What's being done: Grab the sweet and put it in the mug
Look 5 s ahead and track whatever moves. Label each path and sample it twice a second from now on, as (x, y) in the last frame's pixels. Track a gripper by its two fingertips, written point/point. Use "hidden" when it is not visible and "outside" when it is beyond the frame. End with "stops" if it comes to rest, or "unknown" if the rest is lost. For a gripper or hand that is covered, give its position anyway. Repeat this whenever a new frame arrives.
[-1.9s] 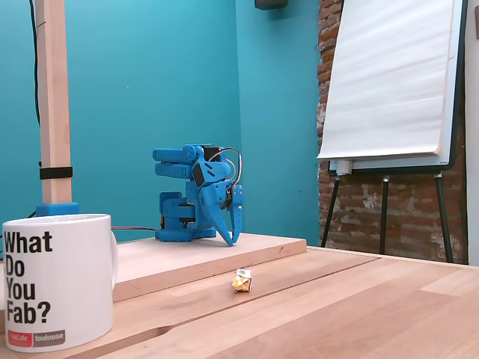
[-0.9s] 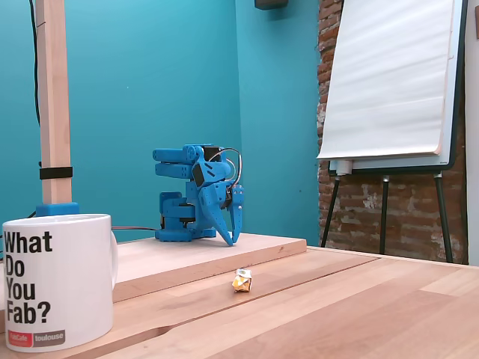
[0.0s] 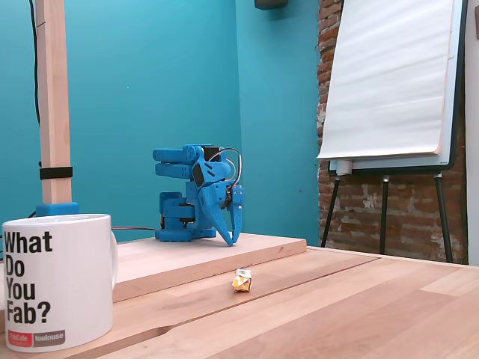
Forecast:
blue robot gripper: (231, 245)/(234, 242) (231, 245)/(234, 242) (230, 245)/(234, 242) (228, 245)/(232, 242) (226, 245)/(229, 242) (222, 245)/(226, 243) (230, 224)/(234, 222) (233, 219)/(244, 216) (219, 225)/(252, 218) (222, 243)/(261, 239) (223, 254)/(264, 250)

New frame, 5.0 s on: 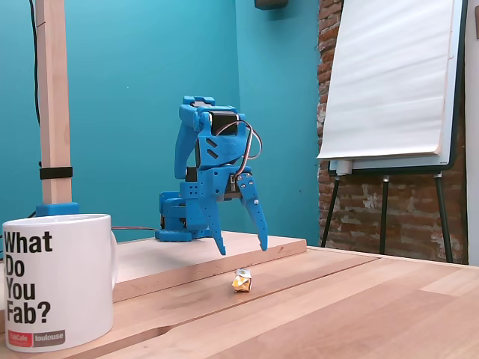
yellow and white wrapped sweet: (242, 280) (240, 280) (239, 280) (239, 280) (240, 280) (240, 280) (240, 280) (241, 280) (246, 247) (203, 157) (101, 139)
blue robot gripper: (223, 254)/(264, 250) (214, 271)/(256, 267) (209, 281)/(251, 277) (223, 283)/(266, 278) (232, 286)/(274, 281) (231, 288)/(273, 283) (231, 288)/(273, 283) (233, 289)/(255, 285) (238, 253)/(257, 250) (192, 154)/(212, 152) (88, 135)/(104, 134)

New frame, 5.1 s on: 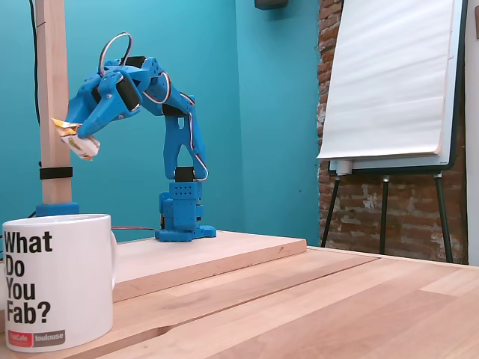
yellow and white wrapped sweet: (78, 140) (54, 160) (62, 151) (71, 141) (72, 135) (64, 135) (57, 135) (55, 133) hidden hidden hidden
blue robot gripper: (64, 135)/(80, 135) (40, 155)/(55, 156) (48, 144)/(64, 145) (55, 133)/(73, 134) (56, 127)/(75, 128) (47, 127)/(66, 128) (40, 128)/(58, 128) (38, 126)/(56, 126) (38, 131)/(74, 121) (40, 115)/(44, 116) (151, 80)/(156, 80)

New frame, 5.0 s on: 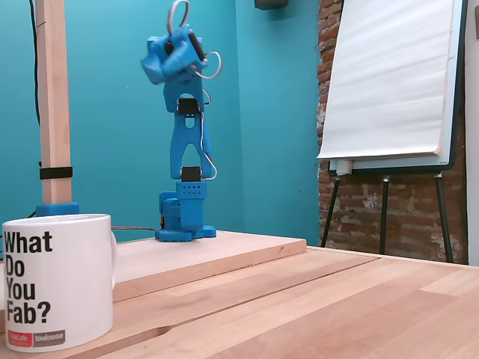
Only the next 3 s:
blue robot gripper: (151, 80)/(156, 80) (225, 166)/(229, 163) (229, 206)/(234, 203) (234, 246)/(238, 243) (236, 245)/(240, 242) stops

